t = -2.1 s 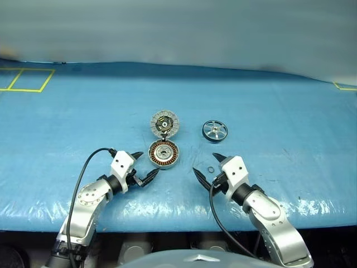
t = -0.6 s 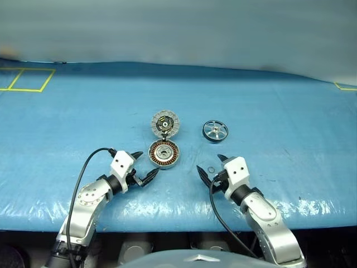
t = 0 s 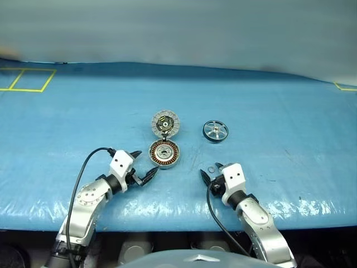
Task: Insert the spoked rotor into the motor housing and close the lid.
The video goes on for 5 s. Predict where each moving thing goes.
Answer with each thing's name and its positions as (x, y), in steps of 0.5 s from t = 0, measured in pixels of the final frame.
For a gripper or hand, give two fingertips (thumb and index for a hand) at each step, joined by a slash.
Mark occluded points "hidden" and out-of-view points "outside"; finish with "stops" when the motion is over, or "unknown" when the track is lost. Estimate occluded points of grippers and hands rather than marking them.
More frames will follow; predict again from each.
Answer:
small metal ring washer: (211, 170) (213, 171) (182, 147) (167, 150) (164, 151) stops
right gripper: (200, 169)/(215, 163) (208, 172)/(214, 169) (180, 150)/(184, 145) (166, 151)/(170, 146) (161, 152)/(169, 146) (157, 152)/(172, 142) (159, 150)/(165, 149) (161, 152)/(164, 150) stops
human hand: outside outside (341, 213)/(332, 205) (341, 158)/(340, 142) (341, 151)/(344, 138) (341, 151)/(344, 138) (335, 147)/(332, 135) (325, 144)/(312, 133) (331, 153)/(319, 139) (338, 162)/(325, 145) (343, 169)/(329, 150)

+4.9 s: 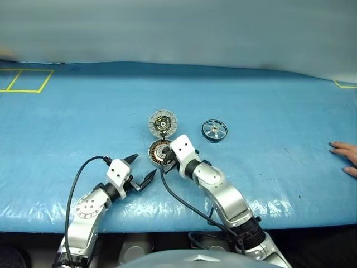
spoked rotor: (215, 131) (215, 131) (215, 131) (215, 131) (215, 131) (215, 131) (214, 130) (248, 128) hidden hidden hidden
right gripper: (163, 151)/(166, 148) (161, 151)/(164, 148) (164, 152)/(166, 149) (170, 148)/(173, 145) (207, 132)/(211, 125) (212, 131)/(222, 120) (207, 132)/(224, 121) (206, 132)/(226, 121) (205, 132)/(225, 122) (219, 135)/(241, 127) (238, 138)/(262, 133)
human hand: (343, 169)/(330, 150) (341, 168)/(328, 149) (342, 169)/(329, 150) (343, 169)/(330, 150) (314, 129)/(292, 116) (237, 117)/(228, 112) (216, 120)/(213, 119) (251, 120)/(248, 116) (269, 162)/(263, 153) outside outside

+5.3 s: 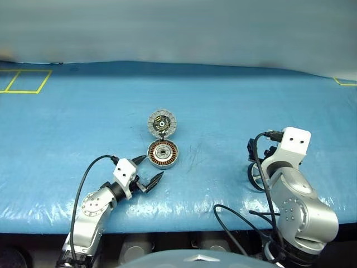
spoked rotor: (263, 177) (263, 177) (264, 177) (261, 176) (258, 176) (256, 174) (257, 173) (253, 167) stops
right gripper: (250, 140)/(274, 137) (256, 156)/(280, 154) (258, 167)/(274, 165) (256, 173)/(268, 169) (252, 178)/(262, 171) (249, 174)/(261, 170) (250, 174)/(263, 169) (248, 166)/(258, 163) (240, 162)/(255, 158) (243, 159)/(254, 157) (245, 160)/(253, 158)

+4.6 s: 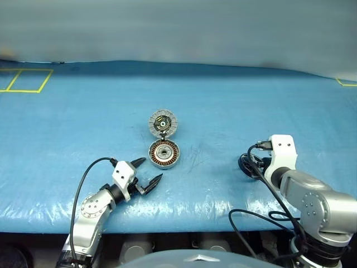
spoked rotor: (253, 166) (253, 166) (253, 170) (240, 149) (199, 140) (168, 143) (166, 149) (164, 153) stops
left gripper: (146, 158)/(163, 174) (146, 158)/(163, 174) (146, 158)/(163, 174) (145, 158)/(162, 173) (145, 156)/(162, 172) (145, 156)/(163, 172) (145, 155)/(164, 172) (145, 155)/(164, 171) (144, 154)/(163, 171) (133, 148)/(153, 162) (117, 130)/(135, 133)
right gripper: (244, 159)/(254, 157) (245, 161)/(253, 159) (247, 169)/(251, 166) (236, 151)/(239, 147) (197, 143)/(200, 139) (167, 146)/(170, 142) (164, 152)/(166, 148) (163, 156)/(168, 146) (162, 149)/(165, 145) (160, 150)/(162, 147) (173, 158)/(175, 156)

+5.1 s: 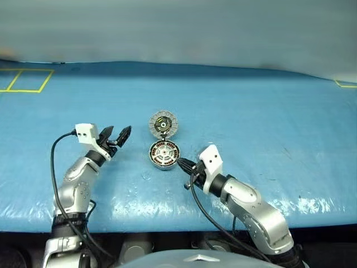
round motor lid with circuit board: (163, 123) (164, 124) (167, 124) (174, 126) (177, 126) (177, 126) (175, 130) (170, 142) (165, 153) stops
left gripper: (113, 126)/(131, 126) (139, 122)/(144, 122) (159, 121)/(160, 123) (166, 127)/(166, 130) (158, 124)/(158, 126) (150, 149)/(151, 150) (153, 167)/(155, 168) (152, 168)/(154, 169) (151, 169)/(153, 170) (150, 169)/(152, 170) (147, 169)/(150, 170)
right gripper: (176, 160)/(178, 159) (183, 167)/(185, 165) (186, 170)/(188, 168) (187, 171)/(188, 170) (196, 159)/(199, 158) (197, 131)/(200, 129) (183, 130)/(184, 128) (172, 138)/(174, 136) (162, 145)/(163, 143) (166, 142)/(173, 136) (150, 156)/(170, 140)

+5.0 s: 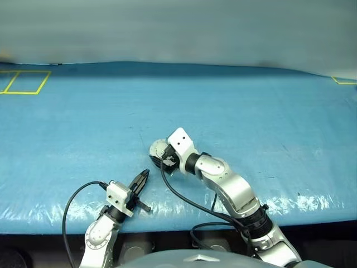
left gripper: (147, 169)/(150, 170) (147, 167)/(149, 168) (146, 166)/(148, 167) (146, 165)/(148, 166) (145, 166)/(147, 167) (145, 166)/(147, 167) (146, 166)/(148, 167) (145, 152)/(147, 154) (153, 144)/(155, 146) (158, 143)/(160, 145) (158, 144)/(161, 146)
right gripper: (150, 156)/(170, 140) (156, 156)/(170, 142) (154, 155)/(169, 142) (153, 156)/(168, 142) (155, 156)/(170, 142) (156, 155)/(170, 142) (157, 154)/(170, 141) (157, 153)/(171, 140) (157, 152)/(171, 140) (156, 156)/(175, 141) (172, 156)/(190, 152)

